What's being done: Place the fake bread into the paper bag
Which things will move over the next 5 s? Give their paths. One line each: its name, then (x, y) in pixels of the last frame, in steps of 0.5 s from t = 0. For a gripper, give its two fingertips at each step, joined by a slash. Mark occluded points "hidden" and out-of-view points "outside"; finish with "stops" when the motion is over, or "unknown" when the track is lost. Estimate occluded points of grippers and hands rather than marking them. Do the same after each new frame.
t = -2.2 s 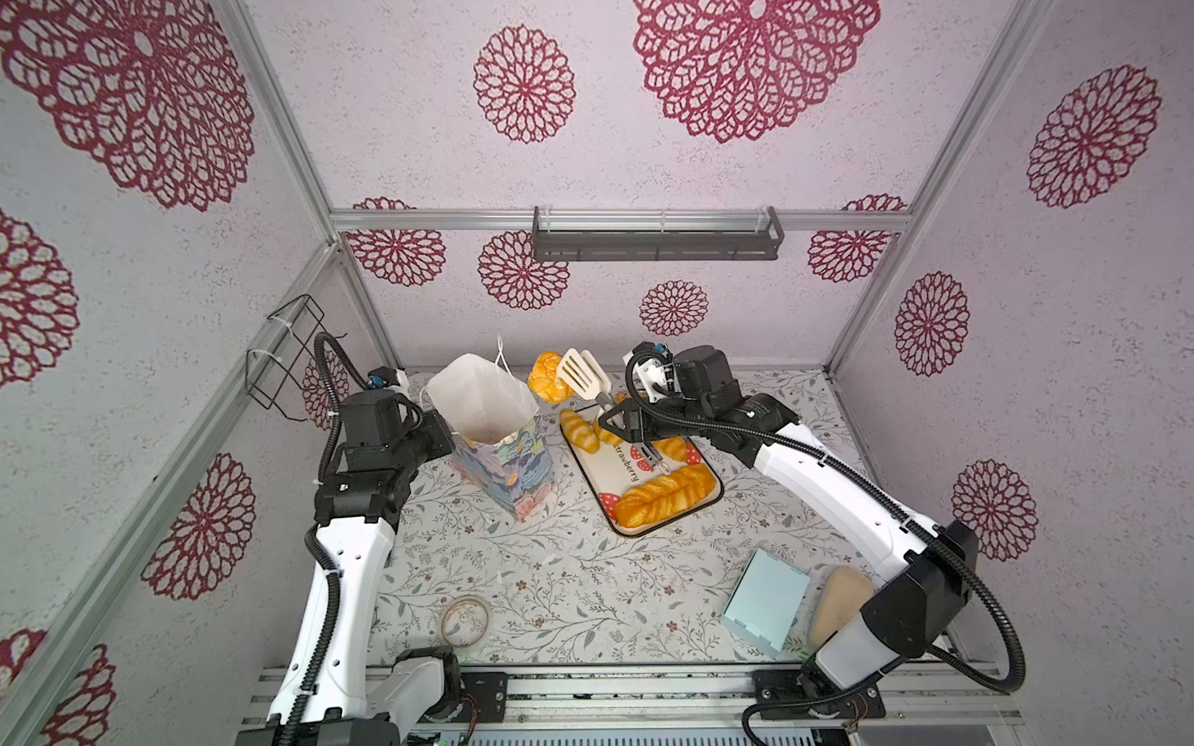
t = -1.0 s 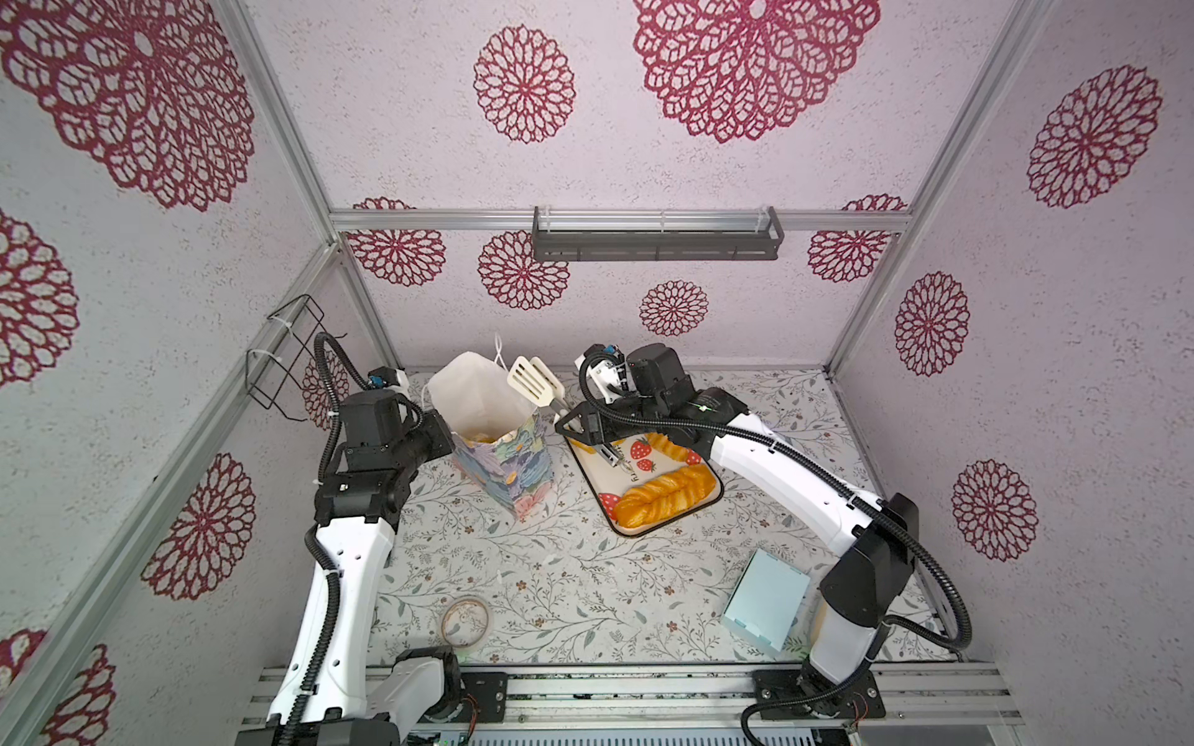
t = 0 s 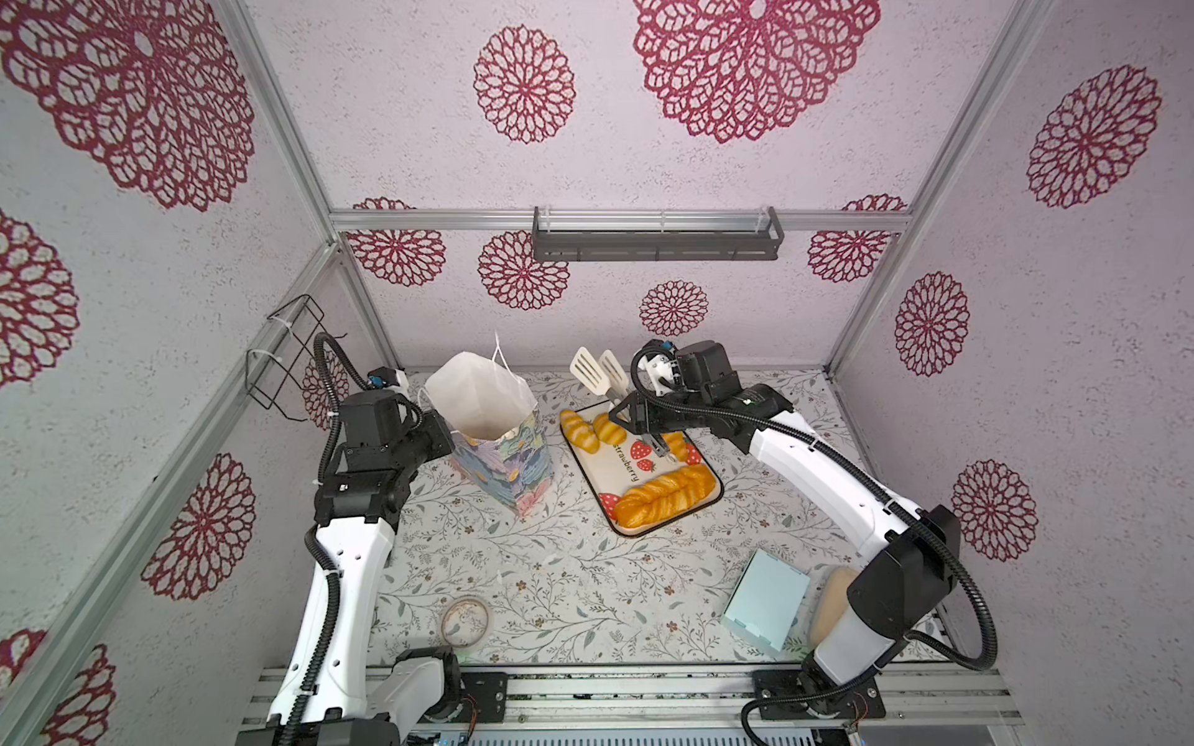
robot's right gripper: (610, 415)/(629, 415) (649, 419)/(670, 421) (672, 429)/(698, 431) (686, 438)/(713, 439) (686, 461)/(715, 462) (681, 464)/(710, 465) (677, 470)/(706, 470) (674, 476)/(702, 475) (674, 472)/(699, 471) (680, 472)/(699, 470) (684, 466)/(702, 464)

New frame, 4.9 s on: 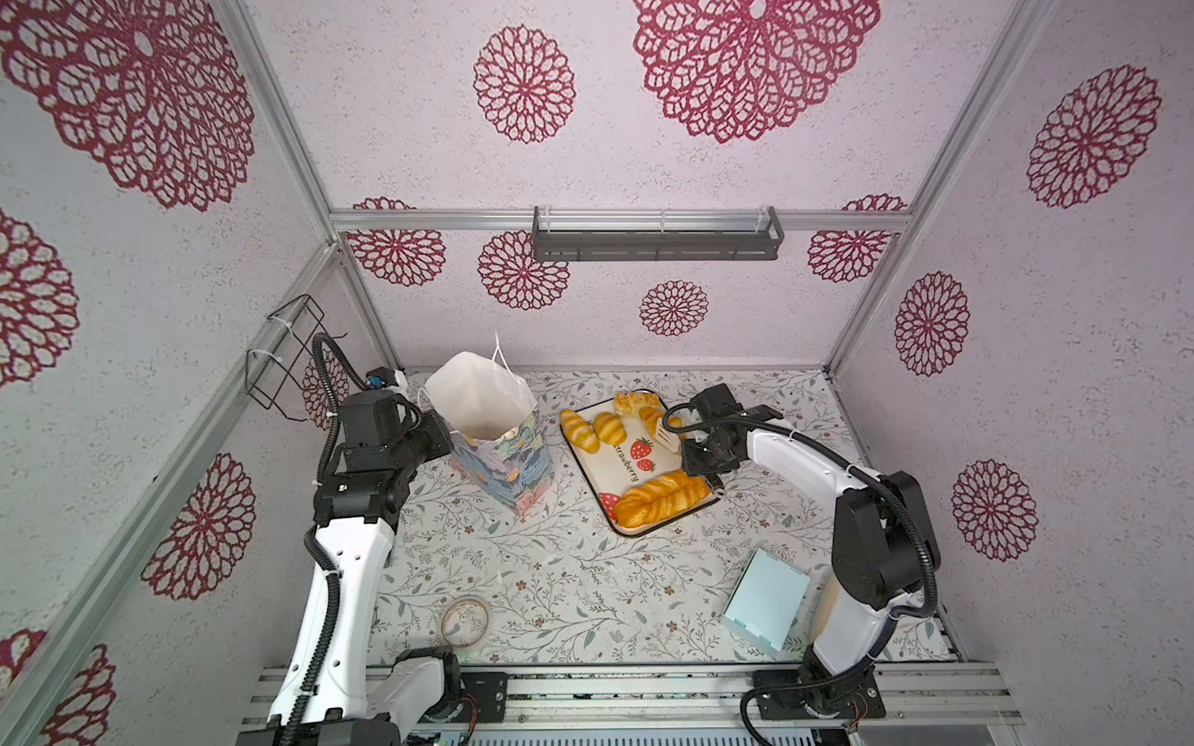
fake croissant: (659, 423) (653, 410) (634, 398) (613, 392) (591, 388) (567, 384) (537, 378) (508, 372) (486, 372) (476, 378) (479, 417)
robot's right gripper: (684, 468)/(702, 467) (681, 457)/(699, 455) (666, 451)/(682, 450) (644, 442)/(661, 439) (631, 439)/(647, 434) (618, 440)/(634, 433) (605, 431)/(620, 422) (574, 430)/(588, 420) (546, 431)/(560, 421) (539, 433)/(553, 423) (538, 437)/(557, 423)

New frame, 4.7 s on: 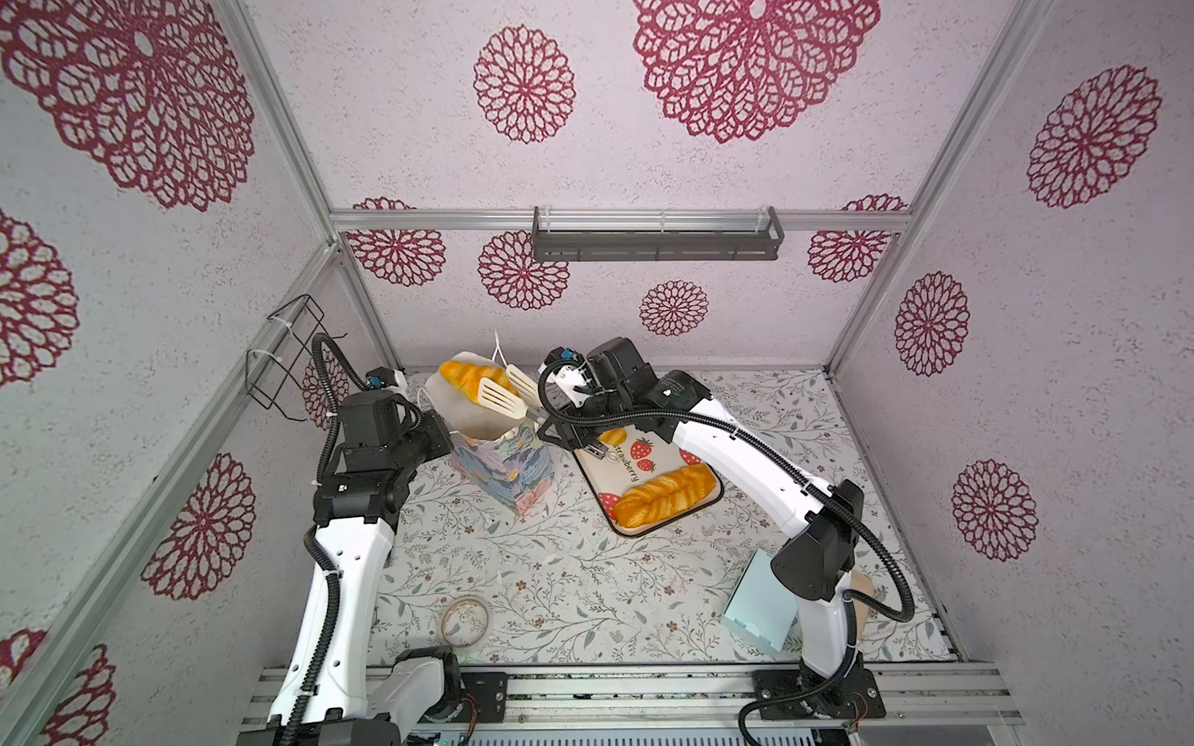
fake croissant: (478, 382) (480, 440) hidden hidden hidden hidden hidden hidden (472, 453) stops
robot's right gripper: (539, 436)/(555, 424) (537, 437)/(557, 423) (539, 433)/(559, 419) (565, 407)/(587, 395) (613, 394)/(636, 389) (645, 394)/(669, 396) (642, 417)/(665, 421) (615, 433)/(637, 433) (597, 444)/(620, 440) stops

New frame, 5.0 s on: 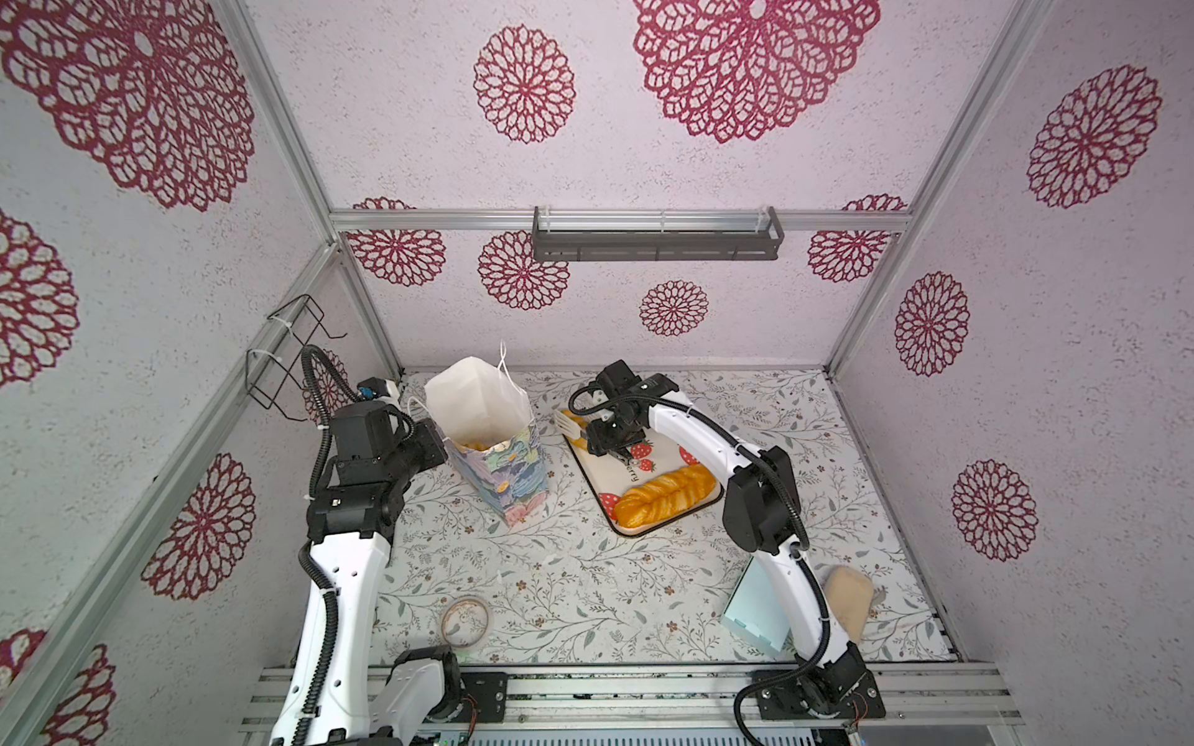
small oblong bread loaf: (580, 433) (580, 433) (582, 433) (582, 433) (584, 433) (590, 431) (587, 411) (584, 392) (573, 379) (562, 372) (537, 373)
robot's right gripper: (590, 450)/(612, 443) (592, 454)/(613, 446) (592, 459)/(612, 451) (597, 460)/(613, 452) (600, 457)/(615, 450) (610, 459)/(625, 452) (613, 444)/(628, 438) (612, 431)/(627, 425) (606, 426)/(621, 419) (600, 422)/(614, 415) (582, 426)/(594, 418)

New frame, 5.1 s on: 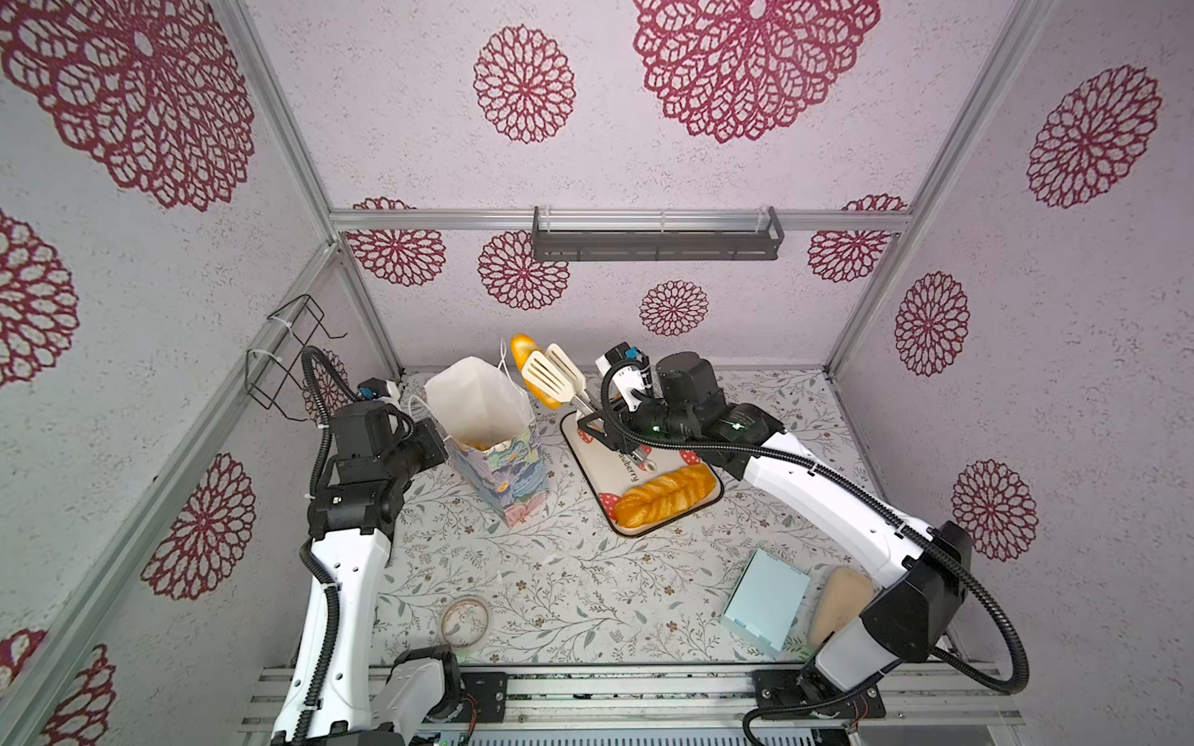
small oblong bread loaf: (534, 373) (498, 377) (475, 396) (478, 403) (482, 411) (491, 439) stops
robot's right gripper: (579, 425)/(591, 416) (545, 430)/(557, 420) (528, 442)/(540, 431) (527, 447)/(540, 436) (526, 447)/(542, 435) (527, 449)/(544, 435) (536, 443)/(555, 428) (583, 406)/(603, 396) (628, 397)/(649, 396) (632, 420)/(653, 422) (631, 433)/(653, 434)

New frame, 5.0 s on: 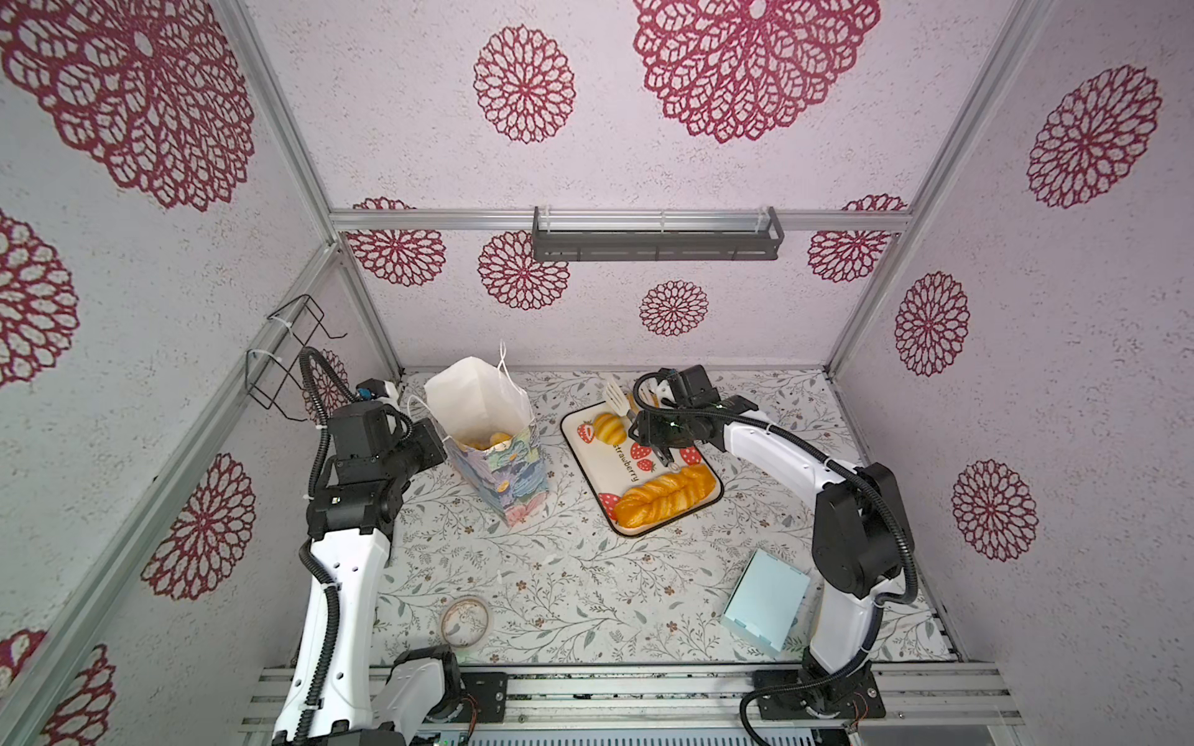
small striped bun: (610, 429) (610, 429) (610, 429) (612, 428) (614, 427) (614, 427) (614, 427) (615, 423) (609, 412) (596, 393) (576, 376)
robot's right gripper: (631, 433)/(653, 434) (630, 440)/(653, 442) (624, 450)/(649, 451) (619, 452)/(644, 450) (616, 456)/(642, 450) (620, 462)/(645, 455) (623, 463)/(644, 457) (628, 463)/(644, 458) (628, 456)/(644, 451) (621, 437)/(637, 433) (608, 429)/(623, 425)

